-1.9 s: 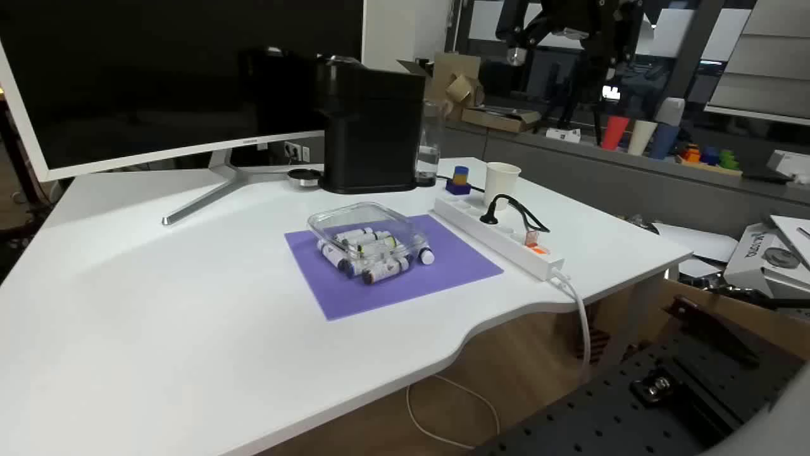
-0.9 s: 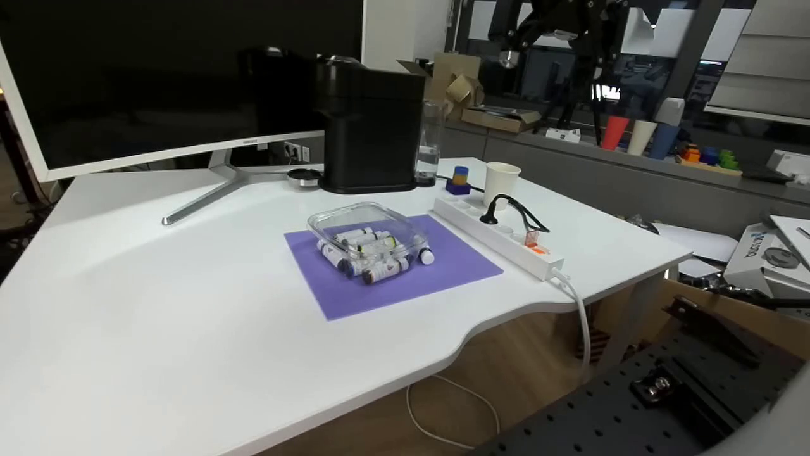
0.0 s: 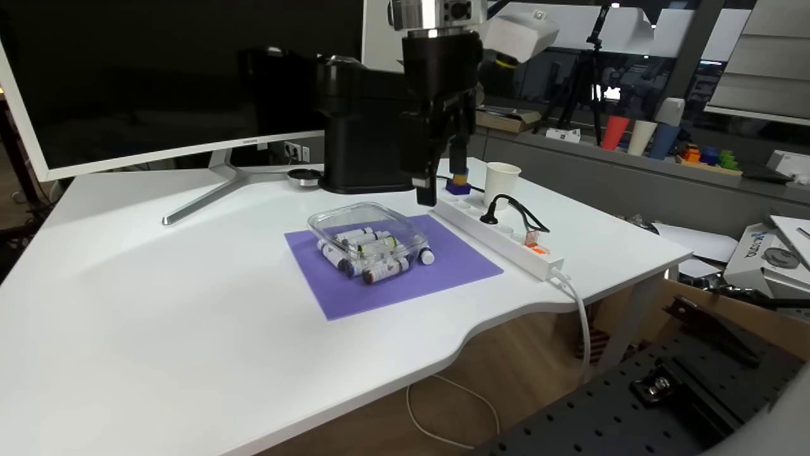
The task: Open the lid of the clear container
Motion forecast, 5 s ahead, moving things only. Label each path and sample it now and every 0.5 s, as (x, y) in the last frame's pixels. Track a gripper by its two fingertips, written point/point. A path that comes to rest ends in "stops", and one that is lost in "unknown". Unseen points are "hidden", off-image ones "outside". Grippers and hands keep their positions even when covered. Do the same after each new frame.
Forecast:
gripper: (454, 172)/(428, 200) (429, 208)/(410, 244) (424, 213)/(406, 250) (401, 209)/(388, 250) (395, 202)/(385, 243) (384, 227)/(374, 270) (370, 237)/(360, 281) (356, 233)/(344, 277) (359, 221)/(342, 263) (364, 214)/(348, 256) (377, 208)/(362, 249)

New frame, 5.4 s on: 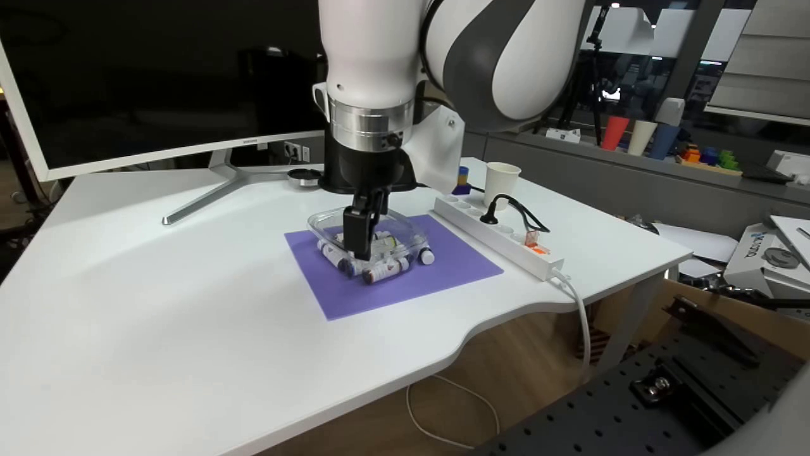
clear plastic container lid: (367, 228) (367, 228) (367, 228) (367, 228) (367, 226) (369, 219) (376, 203) (385, 192) (401, 180) (424, 201) (431, 211)
gripper: (377, 212)/(361, 253) (378, 221)/(363, 263) (372, 224)/(357, 266) (369, 217)/(354, 258) (372, 216)/(358, 256) (377, 208)/(361, 247) (392, 192)/(377, 229) (403, 181)/(386, 217) (420, 139)/(400, 173) (454, 103)/(428, 135) (482, 109)/(451, 135)

